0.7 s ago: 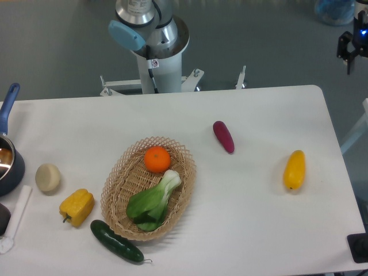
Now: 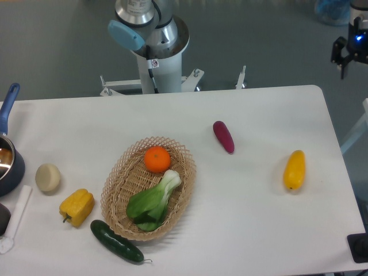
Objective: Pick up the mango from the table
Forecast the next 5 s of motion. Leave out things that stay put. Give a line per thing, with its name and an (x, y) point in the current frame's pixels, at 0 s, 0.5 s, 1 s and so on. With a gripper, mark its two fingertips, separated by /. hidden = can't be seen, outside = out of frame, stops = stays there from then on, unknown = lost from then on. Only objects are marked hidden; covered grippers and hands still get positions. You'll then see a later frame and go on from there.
gripper: outside/(347, 76) (361, 102)/(325, 94) (332, 127)/(298, 120) (325, 152)/(292, 144) (320, 169)/(288, 161) (316, 184)/(285, 174) (311, 185)/(280, 175) (308, 182)/(278, 172) (301, 183)/(288, 179) (309, 178)/(297, 175) (295, 175)/(280, 174)

